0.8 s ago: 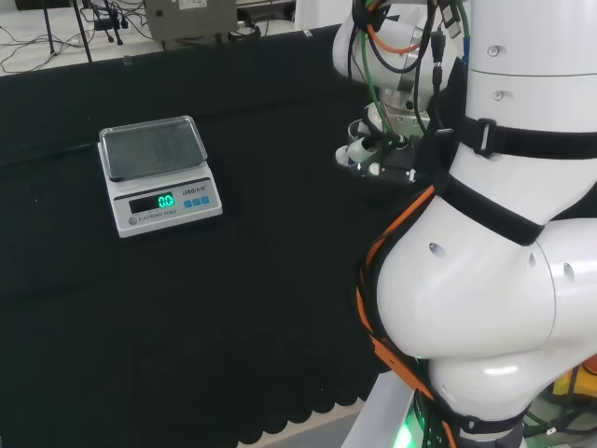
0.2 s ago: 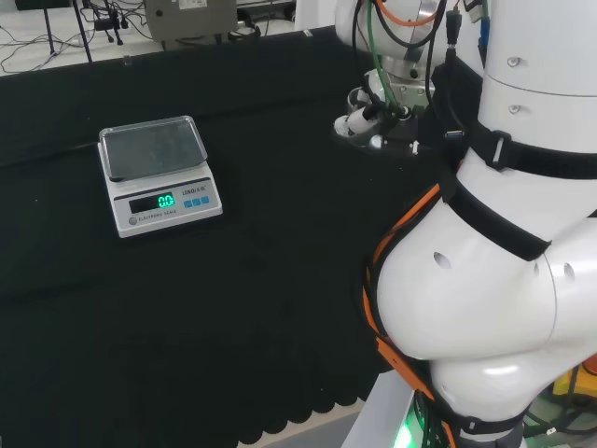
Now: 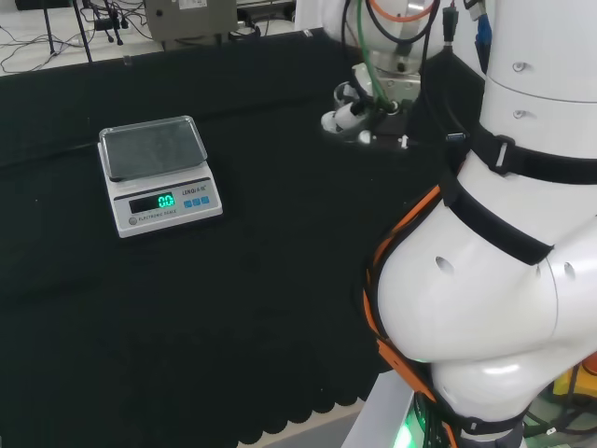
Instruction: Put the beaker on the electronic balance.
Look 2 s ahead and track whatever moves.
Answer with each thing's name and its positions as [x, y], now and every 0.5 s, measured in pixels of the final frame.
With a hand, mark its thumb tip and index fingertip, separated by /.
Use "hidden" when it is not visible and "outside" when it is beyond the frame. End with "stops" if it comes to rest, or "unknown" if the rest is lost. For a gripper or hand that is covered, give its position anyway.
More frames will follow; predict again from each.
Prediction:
clear glass beaker: [351, 124] [290, 110] [226, 92] [170, 118] [154, 131]
robot hand: [328, 122]/[365, 137] [269, 110]/[307, 123] [203, 92]/[244, 104] [150, 117]/[191, 120] [135, 133]/[178, 131]

